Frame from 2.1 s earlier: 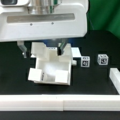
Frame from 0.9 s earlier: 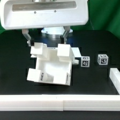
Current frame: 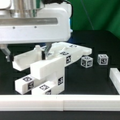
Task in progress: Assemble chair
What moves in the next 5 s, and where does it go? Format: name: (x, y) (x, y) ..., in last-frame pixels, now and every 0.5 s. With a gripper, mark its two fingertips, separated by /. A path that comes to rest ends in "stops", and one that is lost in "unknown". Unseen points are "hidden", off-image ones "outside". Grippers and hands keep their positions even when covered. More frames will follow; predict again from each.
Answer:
gripper: (13, 60)/(40, 59) (14, 57)/(41, 56) (40, 34)/(67, 33) (43, 37)/(69, 36) (68, 34)/(92, 33) (84, 33)/(106, 32) (92, 36)/(114, 35) (99, 47)/(118, 46) (98, 55)/(117, 54) (96, 57)/(113, 57) (97, 58)/(111, 59)

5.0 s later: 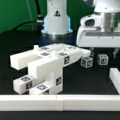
white tagged cube nut: (103, 60) (103, 52) (102, 44) (100, 35) (81, 34) (72, 35) (54, 40) (52, 41) (51, 42) (53, 45) (53, 47)
gripper: (97, 58)/(111, 59) (100, 58)/(108, 58) (97, 36)/(106, 35) (96, 34)/(105, 33) (74, 32)/(85, 32) (72, 33)/(83, 32) (47, 38)/(59, 37) (45, 39)/(56, 38) (45, 40)/(56, 38) (50, 43)/(60, 41) (48, 46)/(58, 44)

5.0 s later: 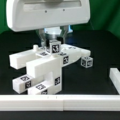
white tagged cube nut: (53, 47) (52, 48) (51, 49) (51, 49) (50, 49) (50, 49) (51, 49) (53, 50) (52, 50) stops
gripper: (48, 46)/(58, 44) (45, 47)/(56, 46) (45, 47)/(56, 46) (45, 47)/(56, 46) (44, 47)/(56, 47) (44, 47)/(55, 48) (46, 47)/(55, 48) (49, 47)/(55, 48) (44, 46)/(61, 50) (40, 47)/(64, 49) (41, 49)/(68, 48)

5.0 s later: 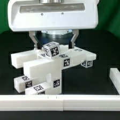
white chair assembly: (49, 67) (49, 67) (49, 67) (49, 67) (49, 67) (53, 68) stops
white tagged cube nut: (52, 50) (52, 50) (53, 50) (53, 50) (52, 50) (54, 51) stops
gripper: (41, 49)/(68, 48) (40, 50)/(66, 47) (45, 49)/(56, 48) (45, 49)/(57, 48) (46, 49)/(57, 49) (50, 48)/(60, 49) (51, 48)/(59, 50) (43, 48)/(68, 49) (44, 50)/(71, 48) (45, 51)/(69, 48) (44, 51)/(66, 47)

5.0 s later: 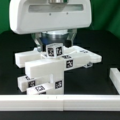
white tagged cube nut: (55, 51) (56, 51) (57, 51) (57, 51) (57, 52) (57, 52) stops
gripper: (44, 51)/(66, 47) (50, 50)/(60, 48) (50, 50)/(62, 49) (52, 49)/(63, 50) (53, 50)/(62, 51) (54, 50)/(60, 51) (52, 50)/(63, 52) (47, 50)/(70, 52) (44, 51)/(71, 51) (43, 52)/(70, 50) (51, 51)/(62, 51)

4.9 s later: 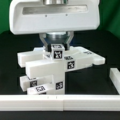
white chair assembly: (55, 68) (55, 68) (55, 68) (55, 68) (56, 68) (60, 68) (62, 68) stops
white tagged cube nut: (58, 52) (57, 52) (56, 52) (56, 52) (57, 52) (59, 53) (61, 53) (61, 53) (61, 53) (60, 53) (59, 52)
gripper: (49, 52)/(65, 50) (51, 51)/(63, 51) (51, 51)/(62, 51) (52, 50)/(61, 52) (55, 50)/(61, 52) (59, 50)/(62, 52) (60, 49)/(64, 53) (56, 49)/(69, 53) (51, 50)/(73, 52) (46, 52)/(73, 51) (51, 52)/(67, 52)

